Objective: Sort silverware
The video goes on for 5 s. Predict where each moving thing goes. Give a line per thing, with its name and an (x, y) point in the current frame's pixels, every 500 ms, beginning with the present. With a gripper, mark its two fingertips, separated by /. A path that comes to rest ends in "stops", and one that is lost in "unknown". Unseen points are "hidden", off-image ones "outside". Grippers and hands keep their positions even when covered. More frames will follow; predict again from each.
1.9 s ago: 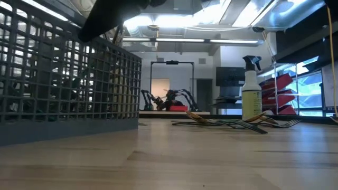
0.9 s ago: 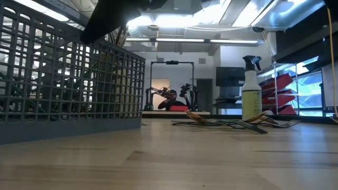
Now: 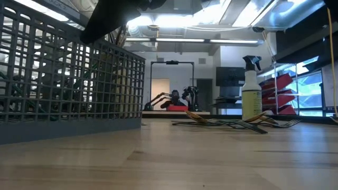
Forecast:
gray cutlery basket: (70, 77) (76, 77) (83, 78) stops
robot's right gripper: (91, 54)/(91, 54) (95, 56)/(95, 56) (95, 57)/(95, 57) (94, 56)/(94, 56) (95, 55)/(95, 54) (98, 47)/(103, 40) (170, 16)/(169, 15) (196, 42)/(191, 37) (184, 18)/(182, 21) (194, 36)/(192, 42) (227, 68)/(228, 73)

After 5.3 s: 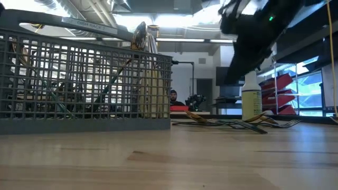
green-handled gold fork: (335, 120) (335, 120) (335, 120) (335, 120) (335, 120) (335, 120) (335, 120) (335, 120) (335, 120) (332, 122) (323, 124)
dark-handled metal fork: (267, 124) (267, 124) (267, 124) (267, 124) (267, 124) (267, 124) (267, 124) (267, 124) (267, 124) (260, 124) (246, 124)
robot's right gripper: (224, 83)/(227, 84) (253, 102)/(254, 101) (336, 94)/(337, 90) outside outside outside outside outside outside outside (304, 110)/(304, 110)

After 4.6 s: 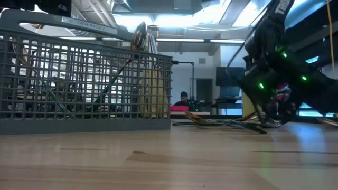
green-handled gold fork: (332, 123) (321, 124) (321, 124) (321, 124) (293, 100) (265, 76) (242, 57) hidden hidden (64, 10) (59, 14)
dark-handled metal fork: (258, 124) (243, 123) stops
robot's right gripper: outside (306, 106)/(306, 106) outside outside outside (294, 106)/(294, 106) (224, 50)/(224, 50) outside outside outside (58, 11)/(58, 11)

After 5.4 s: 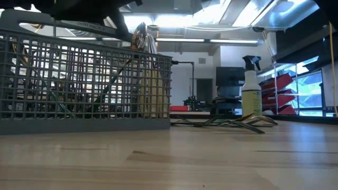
green-handled gold fork: (54, 16) (53, 31) (49, 59) (44, 81) stops
robot's right gripper: (54, 16)/(54, 16) (53, 16)/(53, 16) (49, 15)/(60, 24) outside/(53, 3) (107, 43)/(115, 49) (261, 65)/(249, 65) outside outside outside outside outside

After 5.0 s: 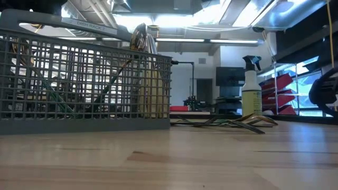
robot's right gripper: outside outside (252, 128)/(252, 128) (141, 61)/(141, 61) outside outside outside outside outside outside outside

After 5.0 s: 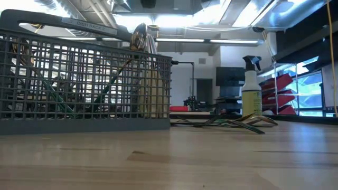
green-handled gold spoon: hidden hidden hidden hidden hidden hidden hidden (116, 24) (108, 39) (102, 53) (100, 60)
robot's left gripper: outside outside outside outside outside outside outside outside outside (122, 15)/(122, 15) (119, 31)/(119, 31)
robot's right gripper: outside outside outside outside outside outside/(147, 9) outside/(178, 26) outside/(195, 30) (180, 2)/(198, 32) (187, 9)/(205, 36) (186, 10)/(205, 35)

